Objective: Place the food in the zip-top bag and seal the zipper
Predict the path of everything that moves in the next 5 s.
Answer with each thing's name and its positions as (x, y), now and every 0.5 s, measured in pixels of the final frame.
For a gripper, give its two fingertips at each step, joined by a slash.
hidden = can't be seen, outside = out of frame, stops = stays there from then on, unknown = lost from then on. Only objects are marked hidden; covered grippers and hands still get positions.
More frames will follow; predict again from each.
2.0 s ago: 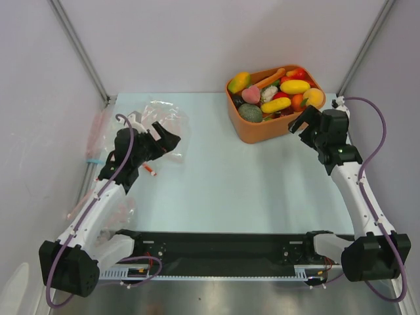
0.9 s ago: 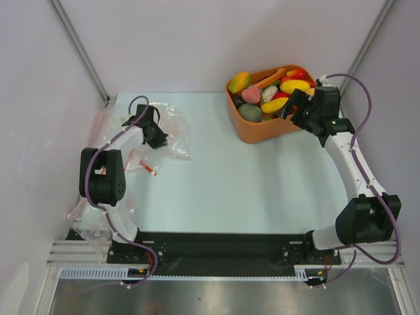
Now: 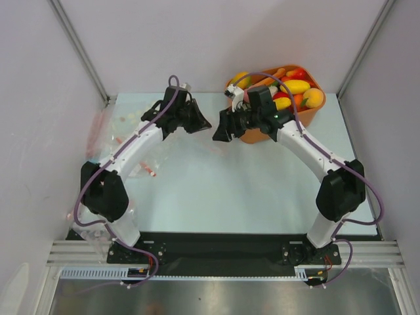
clear zip-top bag with pink dots: (197, 135) (204, 130) (211, 124) (214, 123) (211, 119) (207, 110) (209, 112) (213, 128) (207, 134) (201, 137) (199, 139)
robot's left gripper: (210, 126)/(210, 126) (214, 127)/(218, 124) (194, 114)/(212, 106) (203, 120)/(215, 116) (201, 121)/(210, 118) (202, 105)/(202, 105) (206, 105)/(206, 105) (209, 122)/(209, 122) (211, 113)/(211, 113) (209, 135)/(209, 135) (214, 128)/(214, 128)
robot's right gripper: (213, 138)/(222, 132) (219, 137)/(219, 137) (227, 129)/(227, 129) (223, 128)/(223, 128) (222, 126)/(222, 126) (227, 118)/(234, 119) (221, 115)/(230, 116) (218, 122)/(229, 122) (225, 124)/(226, 124) (215, 133)/(229, 134) (237, 113)/(252, 114)

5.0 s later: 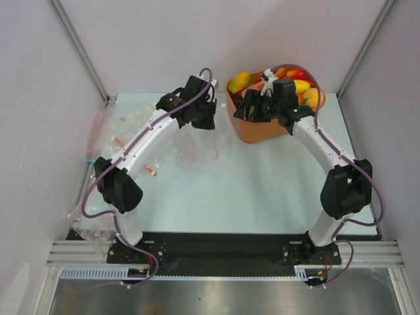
clear zip-top bag with pink dots: (199, 139) (195, 136) (193, 134) (192, 133) (196, 134) (200, 129) (207, 130) (215, 142) (215, 133) (202, 125) (181, 123)
pink peach: (251, 94) (251, 95) (251, 95) (249, 95) (249, 98) (230, 109) (229, 125) (228, 139) (213, 151) (200, 142) (177, 140)
robot's left gripper: (214, 128)/(214, 128) (202, 129)/(202, 129) (201, 126)/(201, 126) (201, 124)/(201, 124) (205, 128)/(205, 128) (211, 120)/(211, 120) (218, 118)/(218, 118) (230, 121)/(230, 121) (217, 118)/(217, 118) (195, 101)/(195, 101) (176, 109)/(176, 109)
robot's right gripper: (235, 115)/(250, 116) (253, 91)/(272, 96) (247, 92)/(265, 95) (243, 90)/(256, 93) (245, 91)/(259, 94) (227, 102)/(239, 102) (223, 119)/(236, 119) (226, 121)/(244, 123) (254, 98)/(270, 103) (270, 90)/(288, 102) (276, 96)/(292, 109)

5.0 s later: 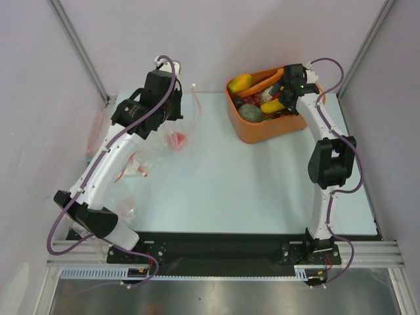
clear zip-top bag with pink dots: (181, 123) (190, 128) (200, 129) (204, 127) (206, 127) (211, 128) (208, 127) (208, 128) (207, 131) stops
pink peach: (177, 140) (186, 146) (192, 146) (196, 144) (198, 143) (203, 139) (198, 135) (198, 136) stops
long yellow vegetable: (276, 105) (276, 105) (278, 97) (252, 98) (230, 108) (215, 138) (204, 142) (204, 144) stops
robot's left gripper: (176, 108)/(176, 108) (193, 116)/(193, 116) (209, 115)/(209, 115) (214, 111)/(214, 111) (216, 111)/(216, 111) (217, 105)/(217, 105) (213, 113)/(213, 113) (212, 112)/(212, 112) (209, 118)/(209, 118) stops
robot's right gripper: (276, 96)/(292, 109) (282, 98)/(289, 104) (284, 86)/(293, 93) (252, 88)/(260, 93) (232, 95)/(239, 99) (214, 109)/(229, 114) (243, 86)/(255, 93) (264, 81)/(277, 93) (268, 77)/(279, 91) (263, 79)/(269, 88) (268, 83)/(270, 86)

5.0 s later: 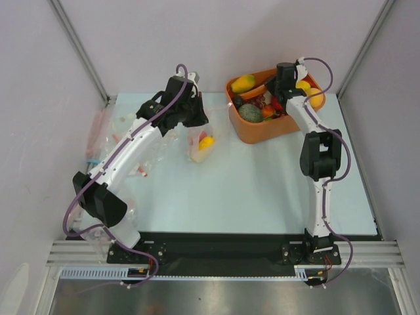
clear zip-top bag with pink dots: (207, 132) (207, 132) (211, 131) (218, 134) (223, 137) (223, 140) (223, 135) (209, 131) (182, 130) (183, 145) (185, 144)
pink peach: (198, 138) (198, 140) (201, 140) (209, 144) (217, 148) (211, 152) (208, 146) (194, 141) (165, 137) (157, 149) (159, 152)
long yellow vegetable: (203, 148) (203, 149) (207, 149) (216, 151) (225, 154) (225, 158) (222, 156) (207, 153) (177, 151) (170, 163) (174, 163)
orange and maroon food slice: (264, 87) (278, 79) (278, 70) (258, 82) (243, 99) (226, 142) (223, 143) (208, 140) (182, 137) (181, 148) (184, 147)
robot's left gripper: (207, 121)/(207, 121) (211, 118)/(211, 118) (216, 114)/(216, 114) (221, 110)/(221, 110) (226, 110)/(226, 110) (225, 109)/(225, 109) (223, 109)/(223, 109) (201, 105)/(201, 105) (178, 99)/(178, 99) (194, 124)/(194, 124) (198, 120)/(198, 120)
robot's right gripper: (269, 82)/(272, 85) (282, 76)/(285, 79) (283, 70)/(287, 72) (260, 83)/(264, 84) (242, 101)/(247, 101) (232, 101)/(252, 101) (251, 102)/(262, 102) (247, 84)/(263, 91) (240, 95)/(254, 102) (235, 96)/(248, 102) (239, 99)/(242, 100)

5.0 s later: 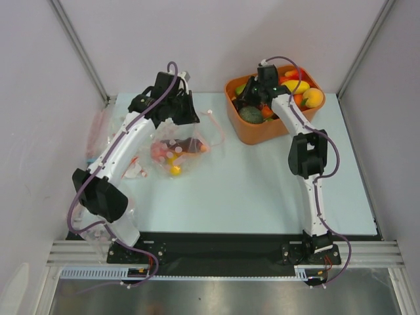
clear zip-top bag with pink dots: (185, 144) (192, 147) (201, 150) (219, 153) (224, 146) (220, 135) (203, 130) (205, 133) stops
pink peach: (159, 152) (164, 151) (177, 154) (205, 159) (209, 162) (207, 143) (188, 140) (193, 142) stops
long yellow vegetable: (174, 163) (178, 165) (191, 167) (219, 170) (225, 169) (218, 157) (200, 154) (203, 157) stops
orange and maroon food slice: (184, 147) (191, 148) (202, 151) (225, 155) (228, 152) (221, 143) (203, 139) (206, 142) (207, 144) stops
dark purple fruit: (240, 104) (256, 96) (239, 116) (222, 140) (214, 155) (206, 152) (189, 150) (193, 151) stops
white cauliflower with green leaves: hidden (269, 96) hidden (268, 93) hidden (268, 93) (268, 94) hidden hidden (271, 93) (271, 85)
robot's left gripper: (199, 121)/(199, 121) (210, 124)/(210, 124) (213, 129)/(213, 129) (223, 125)/(223, 125) (224, 119)/(224, 119) (213, 105)/(213, 105) (199, 98)/(199, 98) (201, 105)/(201, 105) stops
robot's right gripper: (240, 99)/(243, 101) (261, 88)/(264, 89) (236, 115)/(239, 116) (223, 130)/(225, 131) (233, 109)/(245, 112) (278, 79)/(294, 89) (267, 90)/(283, 102) (257, 93)/(271, 107) (260, 92)/(273, 106) (267, 98)/(269, 100) (270, 90)/(272, 93)

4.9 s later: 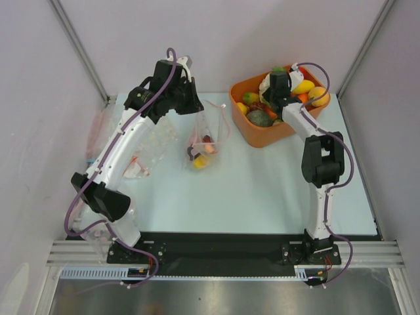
clear zip-top bag with pink dots: (206, 136) (207, 136) (210, 136) (211, 139) (211, 138) (212, 135) (216, 125) (229, 112) (223, 116) (223, 117) (213, 125)
pink peach: (195, 144) (196, 143) (198, 142) (200, 143) (200, 142) (201, 136) hidden hidden (198, 112) (202, 115) (192, 125)
long yellow vegetable: (202, 159) (204, 160) (205, 160) (209, 159) (206, 159) (203, 150) (192, 127) hidden (205, 123) (210, 126) (204, 142)
orange and maroon food slice: (207, 145) (209, 145) (212, 146) (216, 144) (214, 147) (214, 146) (219, 136) (227, 125) (223, 126) (226, 126) (222, 133)
dark purple fruit: (194, 153) (195, 153) (196, 154) (199, 154) (197, 152) (196, 146) hidden hidden (199, 114) (202, 119) (194, 137)
white cauliflower with green leaves: (272, 85) (261, 84) (249, 87) (237, 109) (225, 126) (223, 128) (224, 124) (234, 112) (228, 115) (225, 113) (214, 120)
robot's left gripper: (202, 108)/(202, 108) (204, 107)/(204, 107) (208, 108)/(208, 108) (212, 108)/(212, 108) (218, 111)/(218, 111) (226, 112)/(226, 112) (238, 118)/(238, 118) (231, 112)/(231, 112) (240, 109)/(240, 109) (233, 109)/(233, 109) (231, 103)/(231, 103)
robot's right gripper: (269, 92)/(272, 94) (267, 90)/(270, 92) (253, 94)/(256, 95) (244, 116)/(246, 116) (229, 132)/(232, 134) (227, 133)/(230, 136) (228, 125)/(230, 128) (237, 112)/(239, 115) (228, 109)/(231, 112) (229, 109)/(231, 111) (217, 121)/(219, 122)

